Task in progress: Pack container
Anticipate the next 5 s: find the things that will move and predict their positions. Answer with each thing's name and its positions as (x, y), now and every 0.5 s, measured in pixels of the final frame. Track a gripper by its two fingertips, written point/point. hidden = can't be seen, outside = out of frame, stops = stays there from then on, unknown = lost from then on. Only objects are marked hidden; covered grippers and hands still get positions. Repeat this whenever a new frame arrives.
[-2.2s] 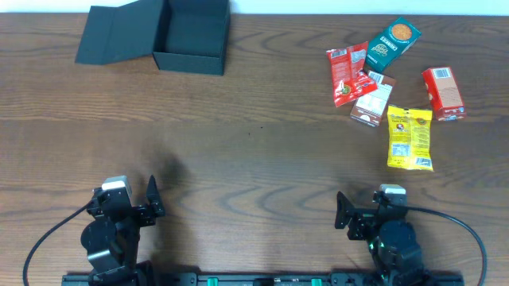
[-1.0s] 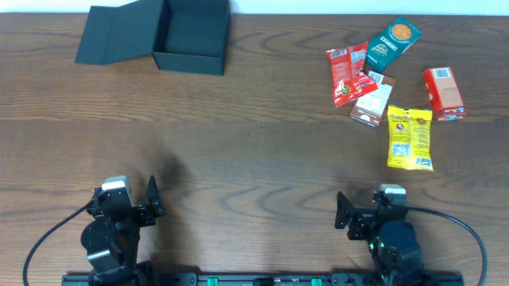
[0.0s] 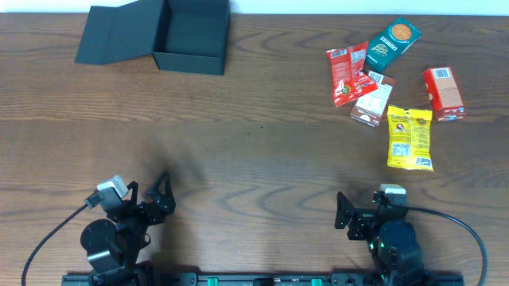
black box with hinged lid: (161, 36) (161, 36) (161, 36) (161, 36) (161, 36) (161, 36) (160, 37) (168, 43) (198, 59) (230, 82) (242, 93)
robot's left gripper: (137, 182)/(166, 173) (122, 152)/(143, 145) (146, 109)/(169, 91) (165, 66)/(185, 37) (176, 49)/(192, 20) (173, 61)/(190, 31) (181, 72)/(189, 50) (180, 85)/(183, 79) (180, 97)/(181, 96) (206, 105)/(206, 105) (199, 112)/(214, 113)

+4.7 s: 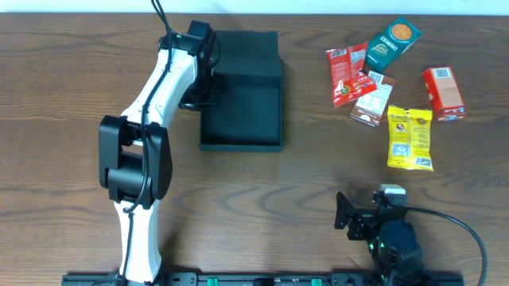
robot's left gripper: (204, 110)/(204, 110) (203, 113)/(212, 112) (202, 113)/(213, 112) (191, 107)/(226, 101) (168, 48)/(208, 40) (168, 43)/(207, 34) (171, 45)/(209, 36) (170, 47)/(209, 38) (168, 49)/(207, 41) stops
robot's right gripper: (339, 193)/(377, 194) (339, 193)/(377, 194) (339, 193)/(377, 194) (339, 193)/(377, 194) (338, 185)/(375, 187) (348, 161)/(369, 158) (382, 116)/(426, 125) (379, 26)/(420, 38) (364, 12)/(393, 31) (366, 17)/(391, 36) (365, 34)/(387, 54)

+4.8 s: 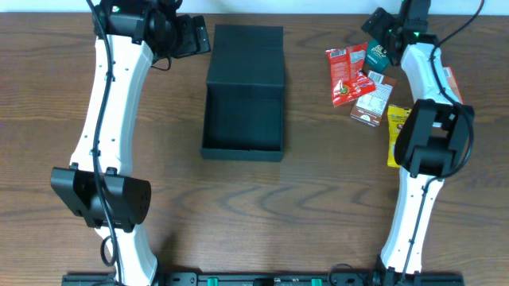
red snack packet: (350, 74) (344, 79) (338, 84) (331, 87) (327, 84) (295, 68) (254, 95) (225, 120) (225, 123) stops
teal cookie box: (391, 45) (392, 54) (392, 63) (392, 67) stops
brown carton with white label: (373, 98) (370, 106) (367, 114) stops
robot's left gripper: (165, 52)/(204, 43) (165, 52)/(204, 44) (165, 53)/(204, 44) (164, 56)/(204, 48) (155, 58)/(196, 50) (108, 66)/(148, 52) (91, 73)/(129, 54) stops
robot's right gripper: (366, 24)/(388, 43) (363, 51)/(387, 69) (346, 64)/(373, 74) (326, 82)/(352, 88) (337, 86)/(337, 86) (306, 62)/(306, 62) (239, 100)/(239, 100) (228, 117)/(228, 117) (223, 118)/(245, 122) (349, 24)/(382, 45) (371, 42)/(385, 74)

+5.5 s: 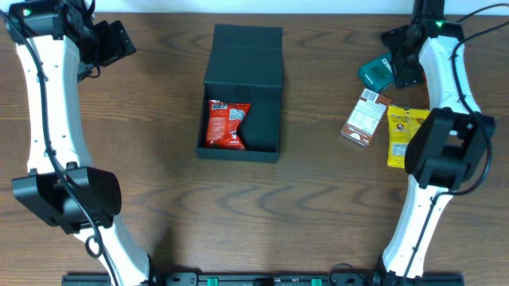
teal cookie box: (392, 68) (391, 68) (389, 66) (377, 59) (334, 48) (265, 90) (259, 107) (263, 112) (263, 113) (265, 116) (266, 118)
robot's right gripper: (386, 46)/(396, 80) (374, 52)/(386, 83) (372, 60)/(380, 79) (365, 62)/(376, 77) (304, 62)/(326, 70) (243, 102)/(265, 102) (254, 126)/(274, 126) (247, 130)/(280, 129) (261, 69)/(261, 69) (272, 82)/(272, 82) (272, 83)/(272, 83)

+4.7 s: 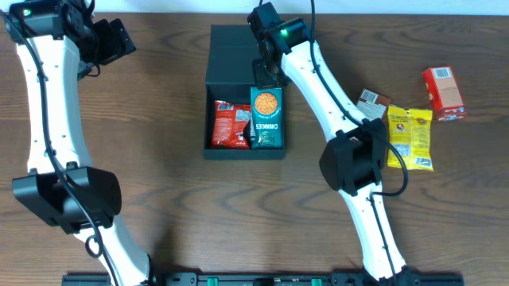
robot's right gripper: (272, 83)/(272, 83) (272, 81)/(272, 81) (273, 94)/(273, 94) (265, 113)/(265, 113) (266, 128)/(266, 128) (269, 126)/(269, 126) (268, 133)/(268, 133) (261, 131)/(261, 131) (262, 139)/(262, 139) (315, 81)/(315, 81) (422, 95)/(422, 95)

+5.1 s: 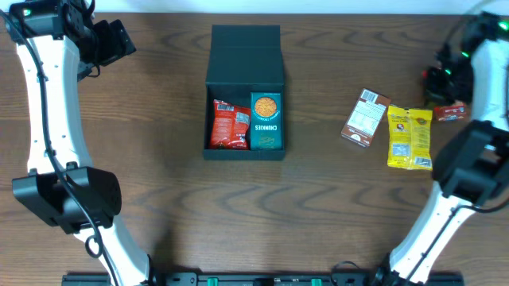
yellow snack packet: (410, 138) (410, 138) (406, 137) (393, 105) (329, 63) (244, 79) (235, 106) (231, 120) stops
robot's right gripper: (426, 105)/(427, 106) (419, 128)/(436, 138) (416, 133)/(425, 139) (416, 107)/(416, 107) (321, 41)/(321, 41) (243, 76)/(243, 76) (238, 99)/(238, 99) (224, 90)/(244, 110) (249, 96)/(254, 100) (252, 119)/(252, 119) (259, 125)/(259, 125)

